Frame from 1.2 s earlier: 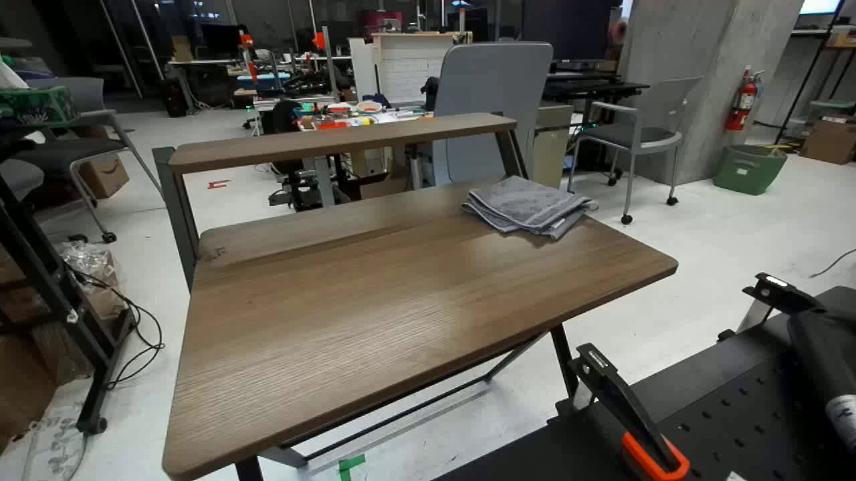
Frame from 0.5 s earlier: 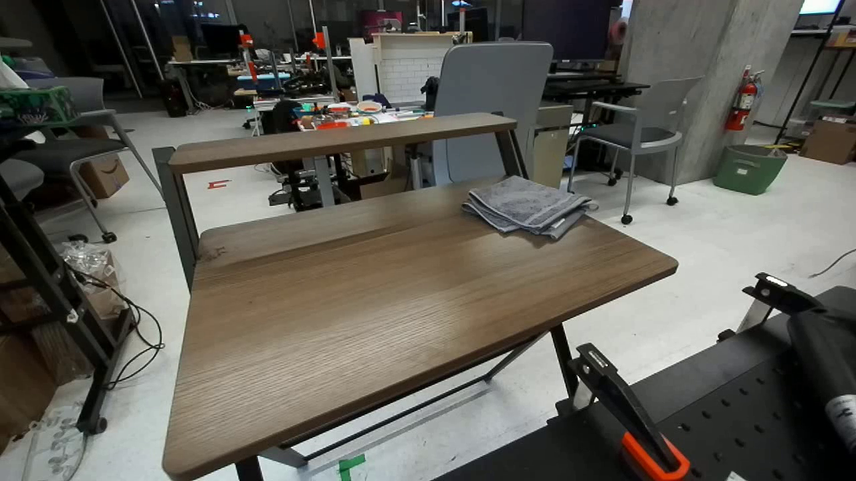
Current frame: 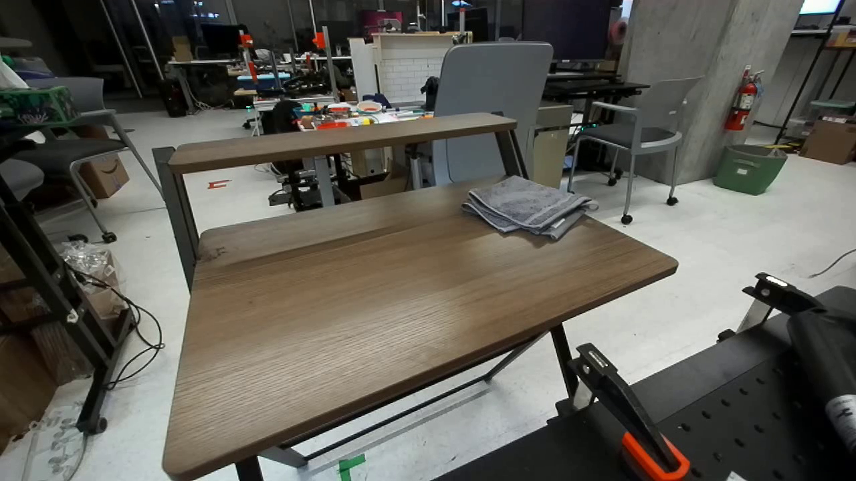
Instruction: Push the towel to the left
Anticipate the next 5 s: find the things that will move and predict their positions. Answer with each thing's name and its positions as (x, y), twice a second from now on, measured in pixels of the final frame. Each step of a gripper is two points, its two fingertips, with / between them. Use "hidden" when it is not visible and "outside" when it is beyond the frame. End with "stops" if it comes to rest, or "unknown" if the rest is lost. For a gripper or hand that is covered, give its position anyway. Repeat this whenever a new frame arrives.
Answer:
gripper: outside outside outside outside outside outside outside outside outside outside/(730, 9) (658, 104)/(613, 119)

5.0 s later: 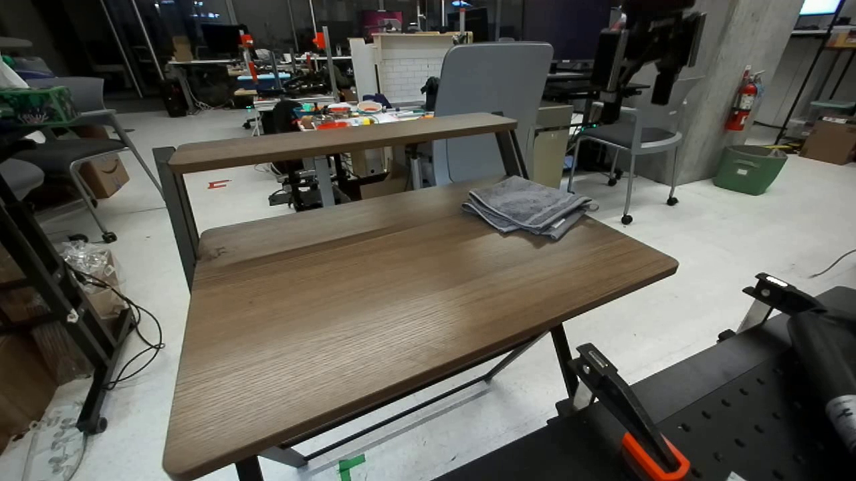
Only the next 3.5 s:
folded gray towel: (530, 207) (530, 207) (530, 207) (530, 207) (498, 214) (453, 224) (412, 233) (404, 231)
gripper: (658, 104)/(613, 119) (628, 142)/(586, 154) (600, 165)/(559, 174) (573, 194)/(534, 204) (544, 209)/(506, 220) (485, 233)/(446, 246) (452, 236)/(411, 251) (429, 182)/(385, 195)

